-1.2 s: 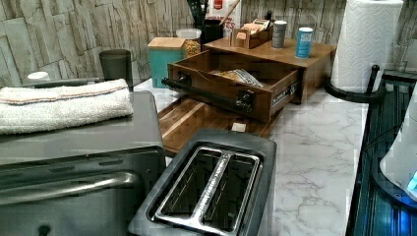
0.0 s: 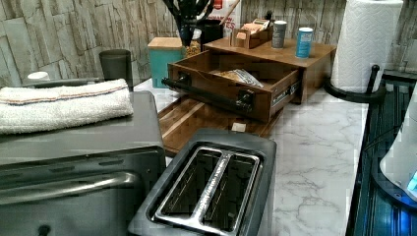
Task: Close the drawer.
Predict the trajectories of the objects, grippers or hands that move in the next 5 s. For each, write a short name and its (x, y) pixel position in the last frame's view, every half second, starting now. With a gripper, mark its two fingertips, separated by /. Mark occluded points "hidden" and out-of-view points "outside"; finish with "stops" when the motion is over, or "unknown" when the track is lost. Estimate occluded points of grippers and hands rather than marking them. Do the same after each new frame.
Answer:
wooden drawer with black handle: (235, 82) (235, 82) (235, 82) (235, 82) (235, 82) (239, 79) (249, 73) (261, 66) (267, 63) stops
black robot gripper: (185, 46)/(189, 46) (179, 67)/(182, 68) (183, 89)/(186, 90) (191, 106)/(194, 107) (196, 108)/(199, 109) (199, 104)/(203, 105) (208, 96)/(212, 96) (223, 85)/(227, 86) (231, 80)/(235, 81) stops

